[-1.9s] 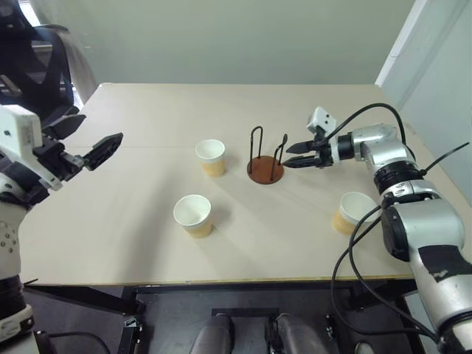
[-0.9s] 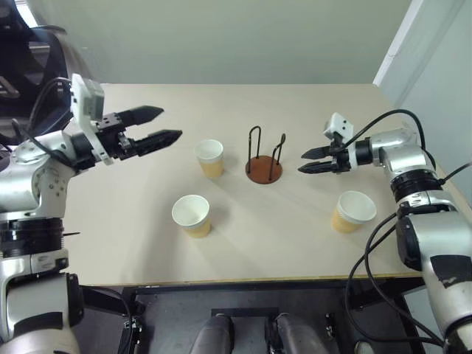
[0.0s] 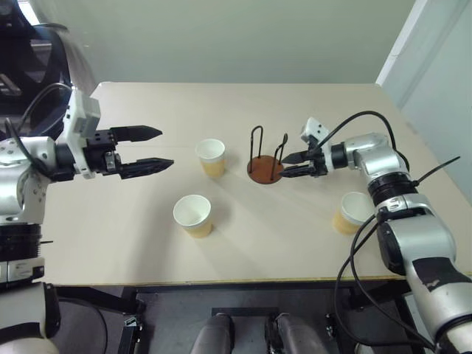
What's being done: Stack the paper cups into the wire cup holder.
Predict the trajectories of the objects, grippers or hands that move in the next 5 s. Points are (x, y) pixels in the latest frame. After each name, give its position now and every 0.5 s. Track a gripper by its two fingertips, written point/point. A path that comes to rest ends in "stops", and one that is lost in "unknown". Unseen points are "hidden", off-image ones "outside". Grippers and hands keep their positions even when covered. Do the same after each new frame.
wire cup holder with wooden base: (265, 159) (265, 159) (265, 159) (265, 159) (266, 163) (272, 169) (280, 181) (277, 184) (275, 182) (274, 179) (269, 176)
left gripper: (163, 133)/(174, 161) (156, 130)/(168, 159) (152, 130)/(166, 158) (151, 130)/(165, 158) (150, 132)/(164, 160) (150, 134)/(164, 162) stops
right gripper: (281, 161)/(278, 174) (277, 159)/(273, 171) (274, 158)/(268, 171) (269, 161)/(264, 170) (268, 166)/(265, 171) (277, 173)/(276, 177) (285, 184)/(285, 188) (282, 190)/(282, 194) (280, 187)/(281, 192) (281, 184)/(282, 189) (277, 181)/(280, 186)

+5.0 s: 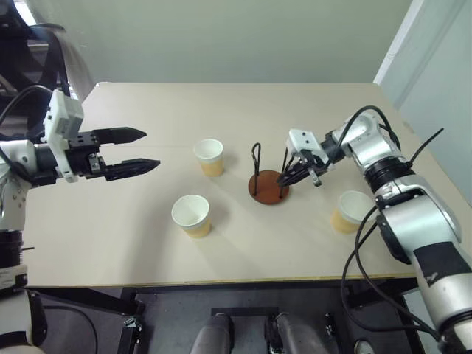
wire cup holder with wooden base: (269, 176) (276, 184) (276, 184) (277, 184) stops
yellow and white paper cup: (355, 212) (355, 212) (355, 212) (355, 212) (355, 212) (355, 212) (355, 212) (355, 212) (356, 211) (349, 206) (338, 173)
left gripper: (147, 134)/(160, 162) (147, 134)/(160, 162) (147, 134)/(161, 162) (157, 131)/(169, 158) (176, 135)/(182, 162) (187, 141)/(191, 169) (195, 142)/(196, 170) (197, 141)/(200, 169) (197, 140)/(198, 172) (190, 141)/(193, 173) (184, 143)/(187, 173)
right gripper: (277, 181)/(280, 186) (284, 190)/(286, 194) (283, 188)/(290, 204) (290, 165)/(296, 189) (306, 147)/(311, 174) (343, 159)/(349, 187) (362, 178)/(371, 208) (350, 198)/(363, 225) (357, 208)/(365, 225) (355, 207)/(357, 218) (347, 175)/(344, 185)

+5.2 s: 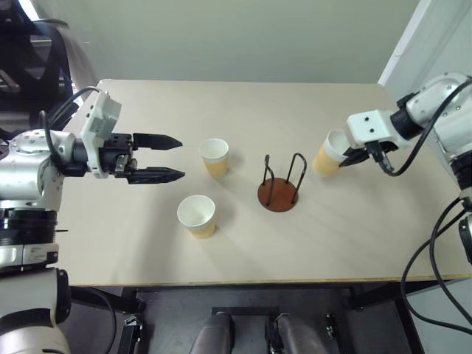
yellow and white paper cup: (333, 153) (320, 142) (303, 138) (292, 138) (296, 143) (280, 170) (280, 173) (280, 177) stops
left gripper: (183, 145)/(185, 174) (184, 145)/(186, 174) (186, 145)/(188, 174) (187, 145)/(190, 174) (187, 146)/(189, 175) (187, 146)/(189, 176) (179, 144)/(184, 171) (172, 142)/(180, 167) (170, 143)/(178, 171) (180, 147)/(182, 178) (190, 146)/(190, 175)
right gripper: (343, 155)/(339, 166) (331, 144)/(326, 156) (316, 139)/(310, 153) (306, 140)/(300, 153) (307, 145)/(303, 158) (299, 154)/(306, 169) (286, 138)/(293, 160) (273, 122)/(280, 152) (276, 122)/(281, 154) (281, 121)/(285, 152) (283, 119)/(288, 150)

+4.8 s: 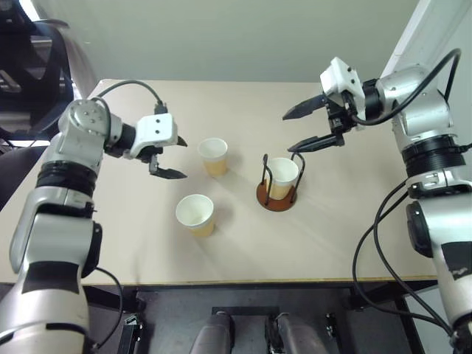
yellow and white paper cup: (214, 157) (214, 157) (214, 157) (214, 157) (212, 155) (203, 158) (206, 115) (230, 101) (250, 110) (270, 119) (282, 130)
left gripper: (187, 146)/(187, 176) (194, 145)/(194, 174) (202, 144)/(202, 173) (208, 146)/(206, 173) (209, 156)/(208, 164) (203, 164)/(201, 170) (202, 117)/(206, 126) (223, 100)/(229, 114) (242, 107)/(247, 122) (263, 116)/(267, 131) (276, 127)/(279, 141)
right gripper: (282, 119)/(287, 150) (285, 120)/(291, 150) (288, 119)/(293, 149) (288, 117)/(294, 148) (288, 117)/(294, 148) (293, 120)/(298, 153) (313, 139)/(318, 166) (319, 133)/(321, 161) (321, 122)/(322, 148) (326, 121)/(328, 148) (329, 122)/(330, 150)

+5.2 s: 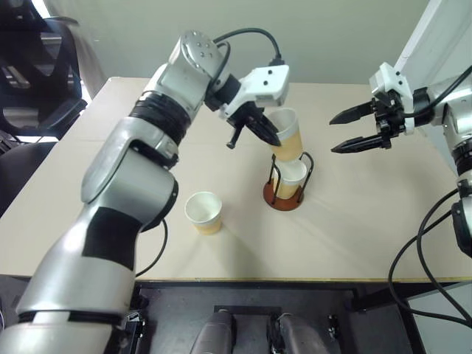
yellow and white paper cup: (285, 135) (284, 141) (287, 156) (285, 171) (285, 171) (280, 170) (280, 170) (280, 170) (280, 170) (281, 171) (285, 172)
yellow and white paper cup: (204, 213) (204, 213) (204, 213) (204, 213) (204, 213) (199, 215) (199, 215) (199, 215) (198, 212) (199, 179) (228, 108)
left gripper: (279, 132)/(281, 145) (280, 139)/(280, 153) (287, 144)/(282, 157) (291, 122)/(281, 156) (213, 138)/(201, 173) (204, 188)/(182, 223) (195, 205)/(166, 239) (199, 209)/(178, 234) (202, 209)/(190, 224) (199, 185)/(194, 193) (227, 112)/(226, 121)
right gripper: (329, 123)/(330, 150) (331, 123)/(333, 150) (332, 123)/(334, 151) (333, 125)/(335, 153) (322, 130)/(326, 158) (324, 130)/(329, 158) (326, 126)/(330, 154) (324, 127)/(328, 155) (323, 128)/(326, 155) (323, 129)/(326, 156) (326, 130)/(330, 157)

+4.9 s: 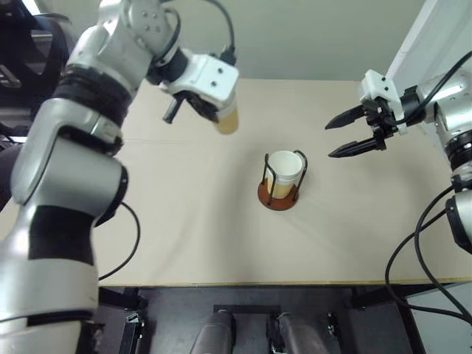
wire cup holder with wooden base: (282, 181) (284, 181) (284, 181) (284, 181) (282, 181) (280, 179) (280, 179) (280, 179) (280, 179) (276, 179) (271, 179)
yellow and white paper cup: (283, 177) (286, 177) (286, 177) (286, 177) (283, 176) (280, 175) (280, 175) (280, 175) (280, 175) (277, 175) (271, 175)
yellow and white paper cup: (285, 172) (287, 172) (287, 172) (287, 172) (285, 171) (281, 170) (281, 170) (281, 170) (281, 170) (277, 170) (271, 170)
yellow and white paper cup: (221, 109) (257, 101) (268, 116) (279, 131) (281, 141) (280, 151) (282, 164) (282, 164) (282, 164) (278, 164) (272, 164)
left gripper: (221, 114)/(218, 122) (254, 103)/(254, 117) (264, 118)/(265, 131) (275, 132)/(275, 145) (277, 141)/(276, 154) (277, 144)/(271, 160) (282, 139)/(266, 170) (294, 120)/(280, 156) (289, 115)/(277, 150) (247, 68)/(252, 109) (101, 21)/(142, 53)
right gripper: (324, 128)/(327, 156) (334, 137)/(339, 164) (338, 133)/(342, 161) (341, 129)/(345, 157) (343, 127)/(346, 155) (343, 128)/(346, 156) (341, 130)/(344, 157) (342, 131)/(345, 158) (333, 108)/(335, 138) (337, 101)/(335, 132) (338, 103)/(330, 131)

